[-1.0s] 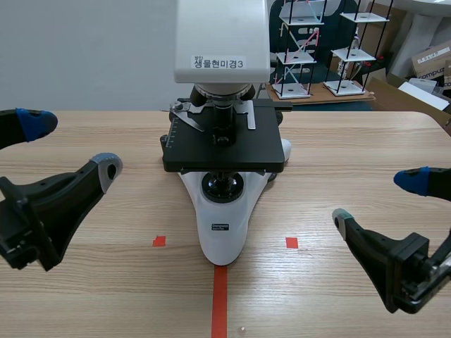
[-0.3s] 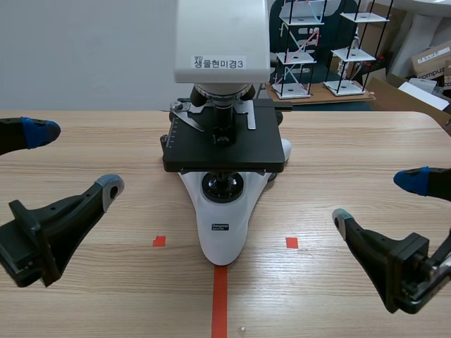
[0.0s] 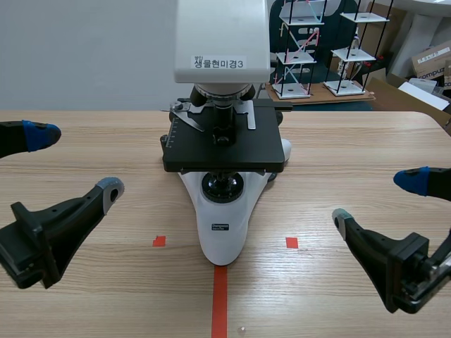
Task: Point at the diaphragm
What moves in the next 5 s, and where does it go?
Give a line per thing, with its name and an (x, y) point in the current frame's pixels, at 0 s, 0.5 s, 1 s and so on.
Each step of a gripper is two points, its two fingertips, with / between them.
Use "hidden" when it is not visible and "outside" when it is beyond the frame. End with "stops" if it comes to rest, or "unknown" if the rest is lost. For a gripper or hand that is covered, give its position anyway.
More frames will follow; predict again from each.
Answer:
robot's left gripper: (58, 139)/(111, 179) (35, 165)/(71, 188) (99, 231)/(108, 238) (151, 226)/(151, 226) (165, 221)/(165, 221) (182, 221)/(182, 221) (187, 217)/(187, 217) stops

